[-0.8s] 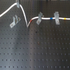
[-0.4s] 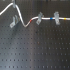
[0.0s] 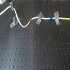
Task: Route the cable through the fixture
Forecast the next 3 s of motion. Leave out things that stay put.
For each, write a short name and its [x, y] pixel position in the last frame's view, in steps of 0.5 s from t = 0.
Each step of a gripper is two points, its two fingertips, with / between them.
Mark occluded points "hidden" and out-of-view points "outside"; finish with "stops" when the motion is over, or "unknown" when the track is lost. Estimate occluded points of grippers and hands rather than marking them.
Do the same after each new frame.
white cable: [30, 22] [30, 21] [31, 20] [31, 20] [32, 18] [33, 18] [33, 18]
robot gripper: [12, 11]/[13, 10] [13, 12]/[14, 11] [13, 13]/[14, 12] [13, 14]/[13, 13] [10, 14]/[11, 13] [10, 16]/[11, 14] [11, 16]/[12, 15]

